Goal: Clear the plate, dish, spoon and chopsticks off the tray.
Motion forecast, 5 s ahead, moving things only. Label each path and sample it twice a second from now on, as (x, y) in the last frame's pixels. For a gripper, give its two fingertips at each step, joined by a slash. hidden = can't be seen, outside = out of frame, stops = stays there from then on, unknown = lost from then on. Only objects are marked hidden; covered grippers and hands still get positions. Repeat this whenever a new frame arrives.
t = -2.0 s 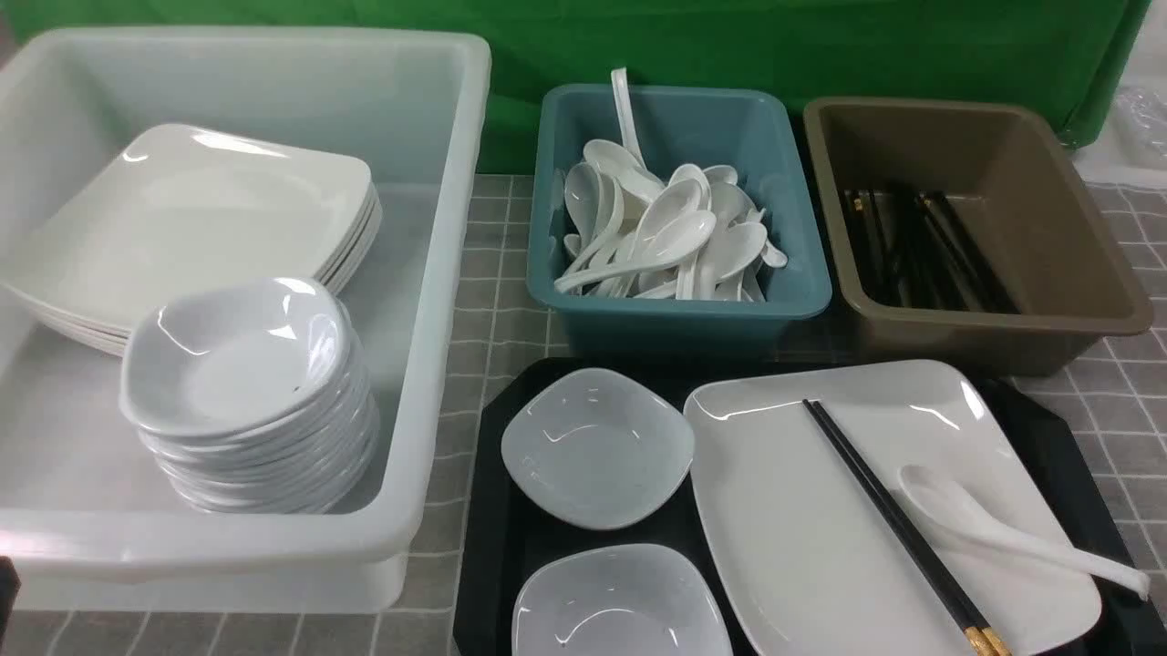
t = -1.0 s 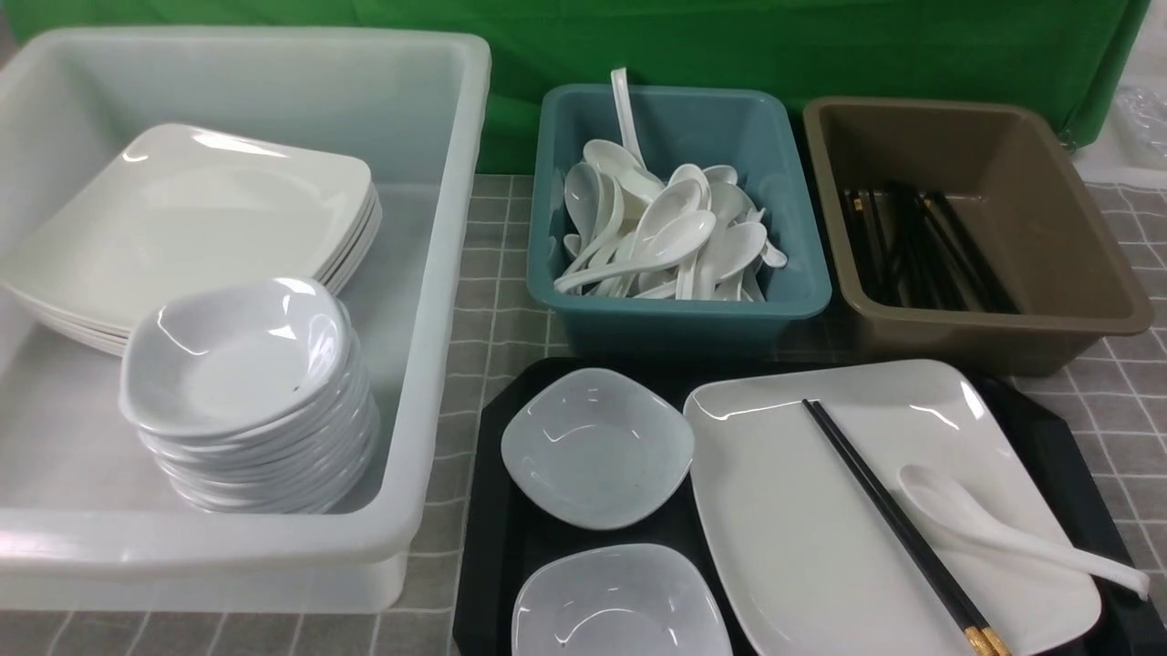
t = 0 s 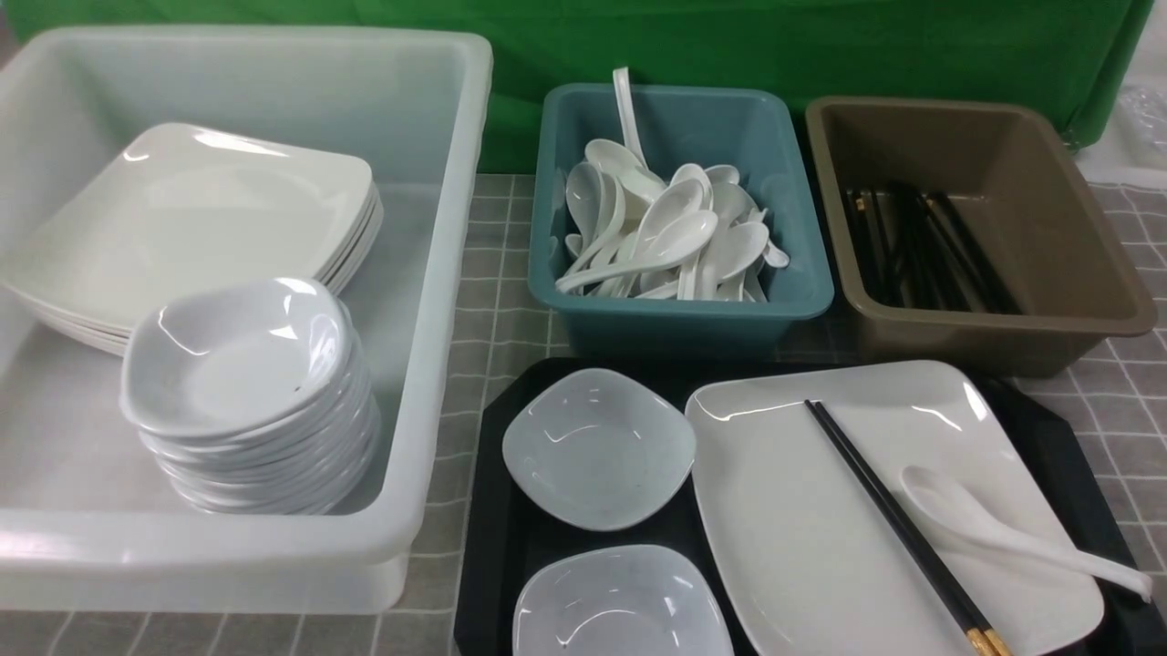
white soup spoon: (1012, 527) (1012, 527) (1012, 527) (1012, 527) (1016, 527) (1006, 365) (885, 100) (705, 128) (688, 183) (671, 239) (671, 239)
black chopsticks with gold bands: (908, 532) (908, 532) (908, 532) (908, 532) (908, 532) (908, 532) (908, 532) (908, 532) (908, 532) (908, 532) (957, 434)
robot's left gripper: outside (335, 424)/(335, 424) (654, 459)/(654, 459) (734, 359)/(734, 360) (736, 364)/(736, 364) (744, 322)/(745, 322) (649, 49)/(649, 49) (552, 126)/(552, 126) (514, 313)/(514, 313) (609, 450)/(609, 450) (617, 442)/(617, 442)
robot's right gripper: outside outside (1044, 524)/(1072, 503) (1012, 545)/(1049, 502) (1019, 558)/(1038, 534) (992, 453)/(1010, 440) (832, 78)/(853, 78) (675, 147)/(720, 148) (929, 304)/(939, 302) (880, 560)/(944, 533) (915, 429)/(933, 422)

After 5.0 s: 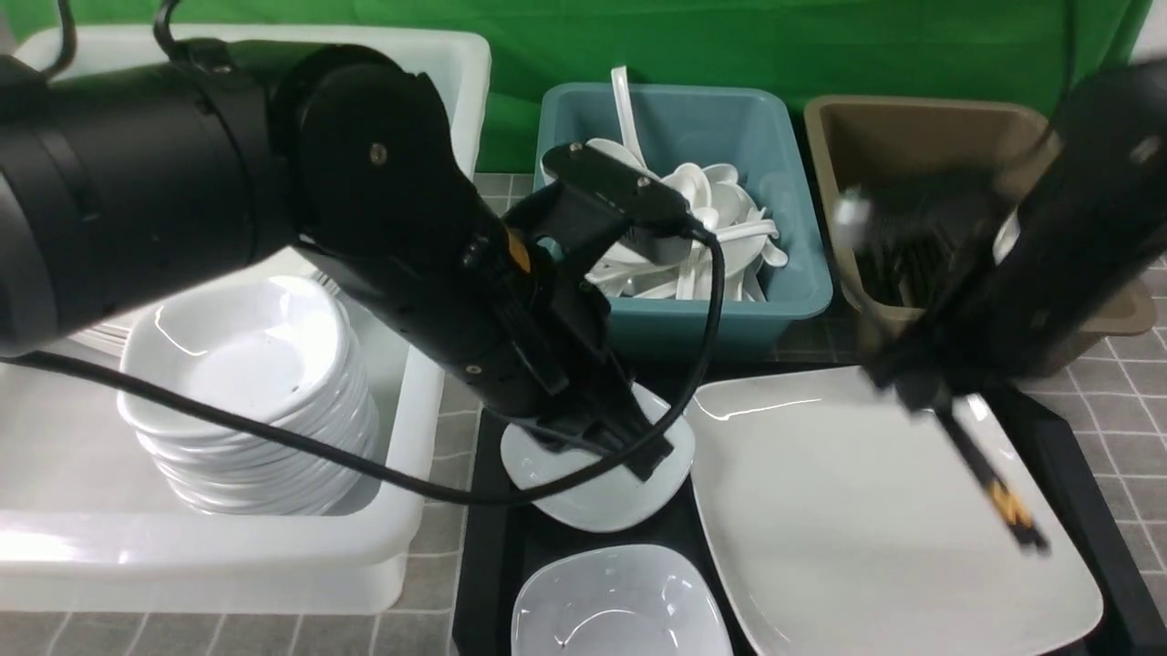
black chopsticks with gold bands: (957, 434) (1018, 102) (963, 153) (909, 205) (866, 246) (866, 246) (866, 246) (866, 246) (866, 246) hidden hidden
small white dish: (620, 618) (620, 618) (620, 618) (620, 618) (620, 618) (622, 620) (624, 622) (625, 623) (624, 559) (281, 179) (232, 271)
robot's left gripper: (617, 442)/(617, 442) (713, 8)/(713, 8) (757, 228)/(757, 228) (666, 359)/(666, 359) (571, 493)/(575, 496) (555, 544)/(601, 591) (543, 569)/(593, 624) (558, 606)/(579, 627) (575, 500)/(579, 503) (172, 176)/(177, 174) (108, 301)/(113, 298)
robot's right gripper: (915, 429)/(933, 422) (1000, 77)/(1020, 76) (959, 174)/(977, 174) (1029, 186)/(1073, 185) (979, 477)/(982, 475) outside outside/(884, 652) (880, 651)/(882, 646) (878, 635)/(881, 630) (741, 353)/(744, 348) (548, 246)/(552, 241)

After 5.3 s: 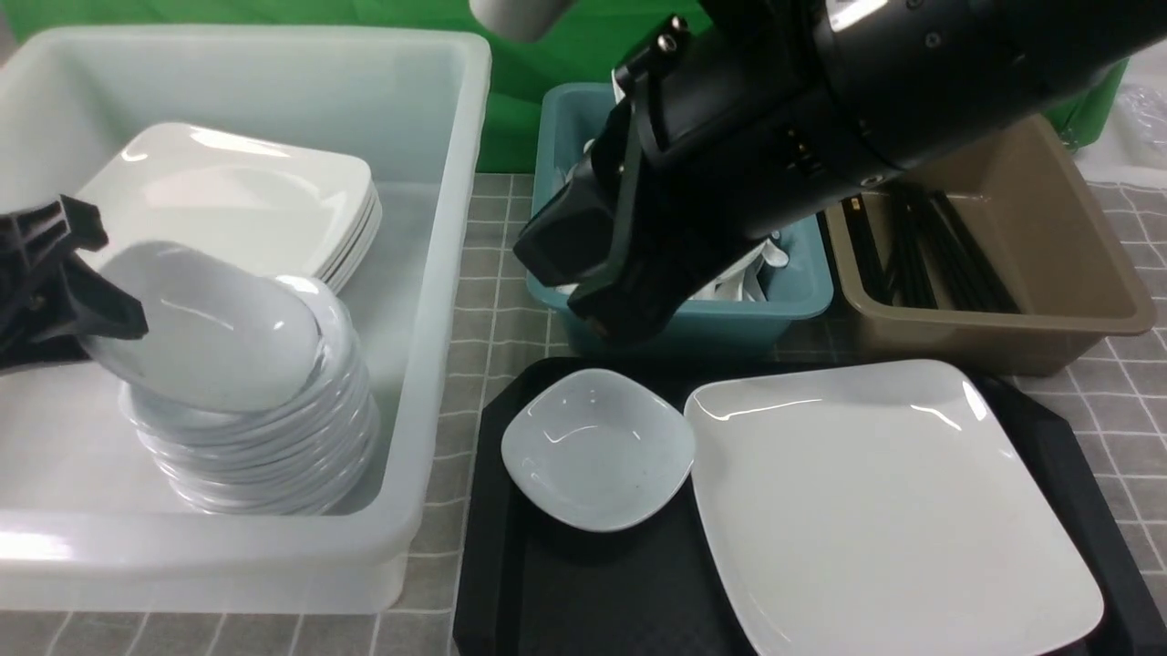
small white dish: (202, 326) (221, 342) (232, 352) stops
small white dish: (598, 448) (598, 448) (598, 448) (599, 450) (598, 431) (457, 302) (192, 149) (231, 312) (228, 321) (225, 331) (222, 339)
robot's left gripper: (96, 335)/(132, 315) (61, 178)/(129, 159) (610, 436)/(621, 446) (616, 481)/(662, 556) (622, 506)/(633, 527) (671, 302)/(674, 305) (200, 145)/(205, 147) (276, 302)/(287, 307) (314, 191)/(405, 208) (683, 301)/(684, 302) (678, 338)/(718, 353)
robot's right gripper: (537, 256)/(541, 250) (685, 292)/(688, 286) (1113, 347)/(1116, 345) (1148, 461)/(1151, 459) (1139, 436)/(1142, 434) (1086, 342)/(1089, 341) (712, 320)/(715, 318) (619, 303)/(622, 299) (819, 256)/(823, 253) outside (1133, 502)/(1137, 501)

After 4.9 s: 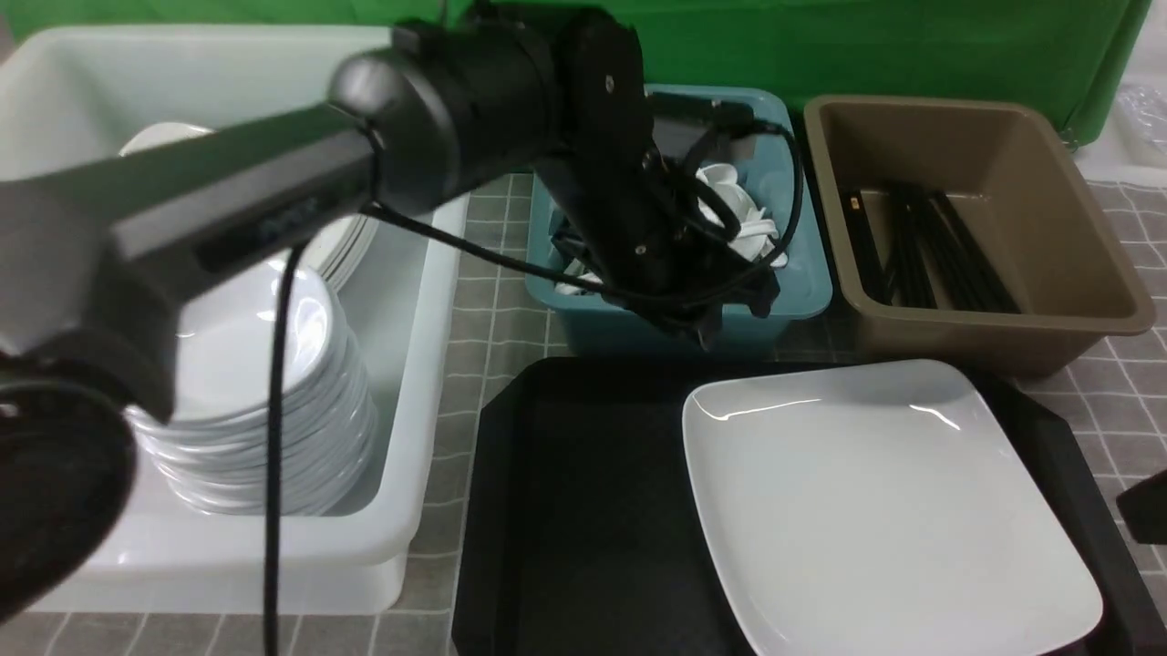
large white square plate: (884, 514) (884, 514) (883, 517) (865, 530) (792, 464) (704, 241) (407, 99) (131, 27) (146, 115) (165, 175) (170, 219)
robot's left gripper: (689, 325)/(715, 334) (670, 399)/(730, 422) (683, 409)/(728, 426) (691, 409)/(711, 416) (692, 294)/(696, 296) (578, 96)/(583, 97) outside outside outside outside outside
robot's right gripper: (1151, 511)/(1155, 509) (1120, 469)/(1124, 468) (1047, 401)/(1050, 399) (1047, 399)/(1050, 397) (1070, 351)/(1073, 348) (1014, 213)/(1016, 210) (653, 42)/(657, 39) outside (440, 15)/(444, 12) (441, 38)/(446, 35) (451, 73)/(455, 70)

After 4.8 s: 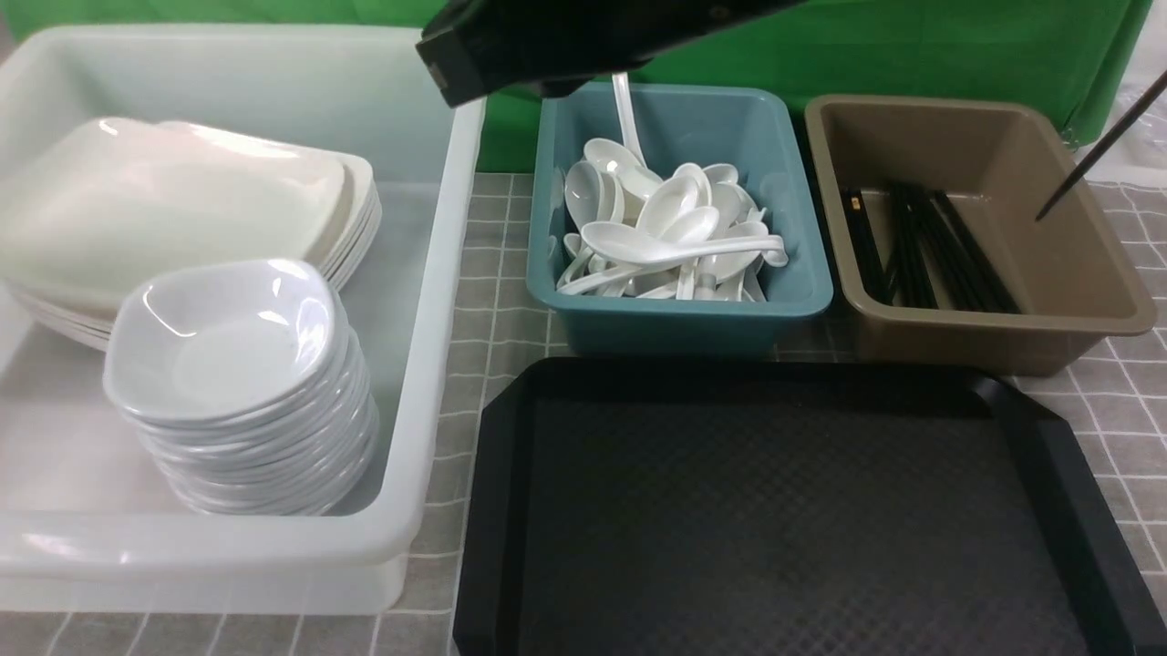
large white square plate: (160, 217) (184, 222) stops
robot's left gripper: outside outside outside (146, 4)/(146, 4) (25, 473)/(25, 473) outside outside outside outside stops
robot's right gripper: (444, 49)/(449, 47) (463, 90)/(468, 87) outside outside outside outside outside outside outside outside outside

